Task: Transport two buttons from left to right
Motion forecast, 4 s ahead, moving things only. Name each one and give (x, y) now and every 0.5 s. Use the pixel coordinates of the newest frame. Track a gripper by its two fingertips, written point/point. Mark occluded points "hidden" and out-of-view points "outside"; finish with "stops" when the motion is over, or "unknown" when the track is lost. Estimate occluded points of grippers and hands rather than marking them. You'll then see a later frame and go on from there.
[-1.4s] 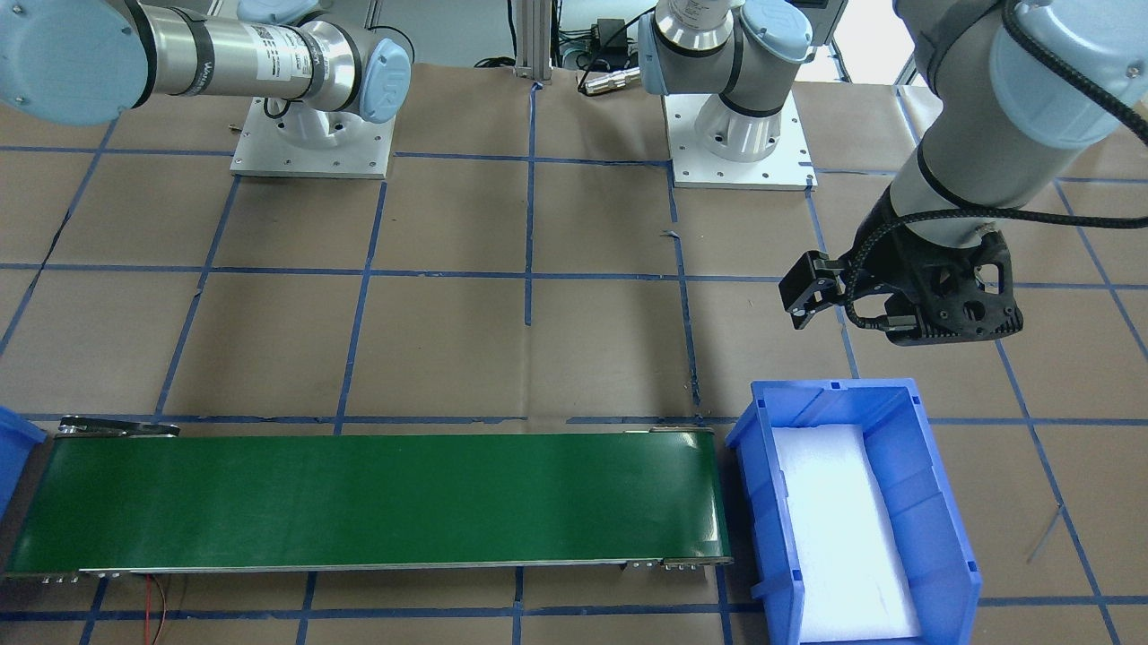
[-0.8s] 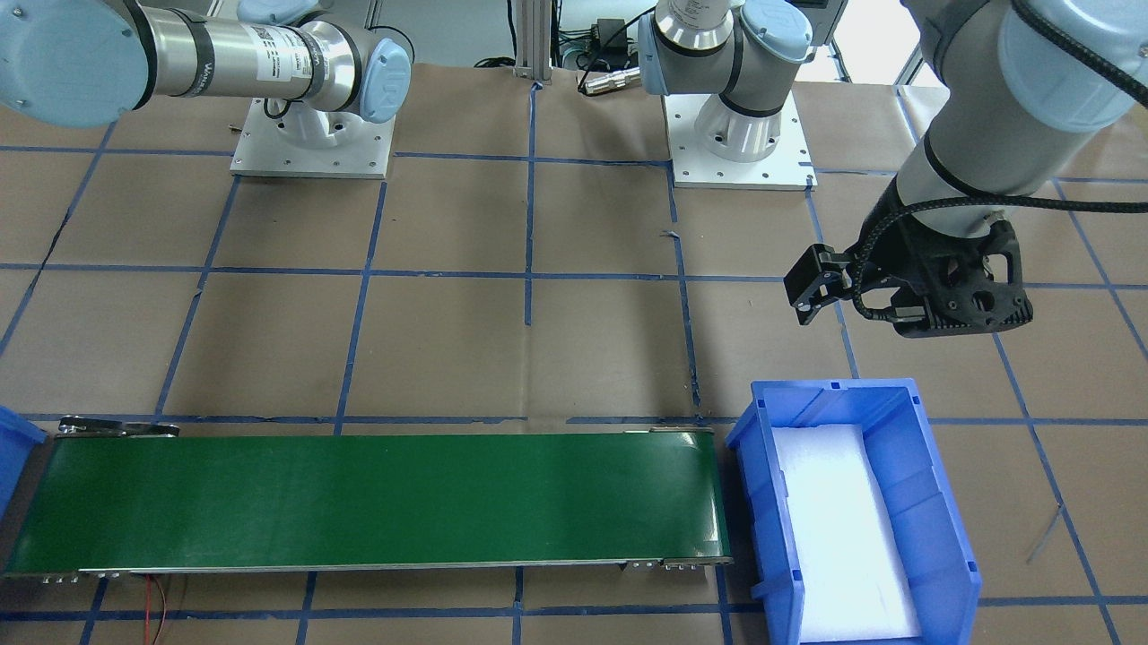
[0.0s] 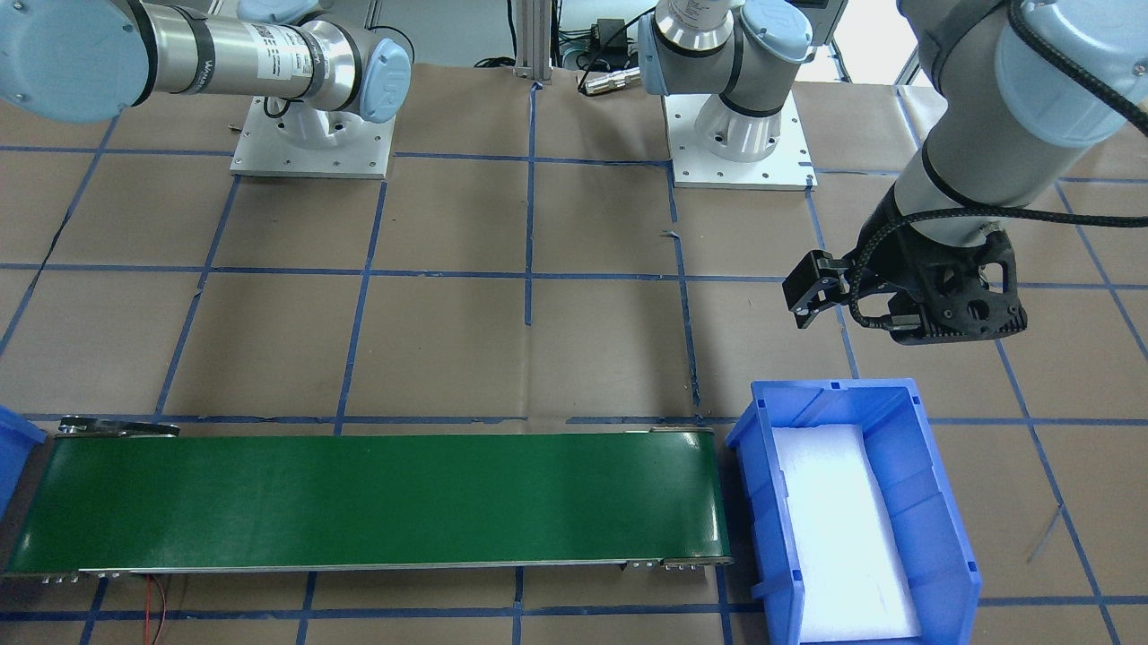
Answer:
robot's right gripper: outside outside outside outside (190, 500)/(83, 533) (289, 317)/(182, 333) (309, 227)/(217, 233) stops

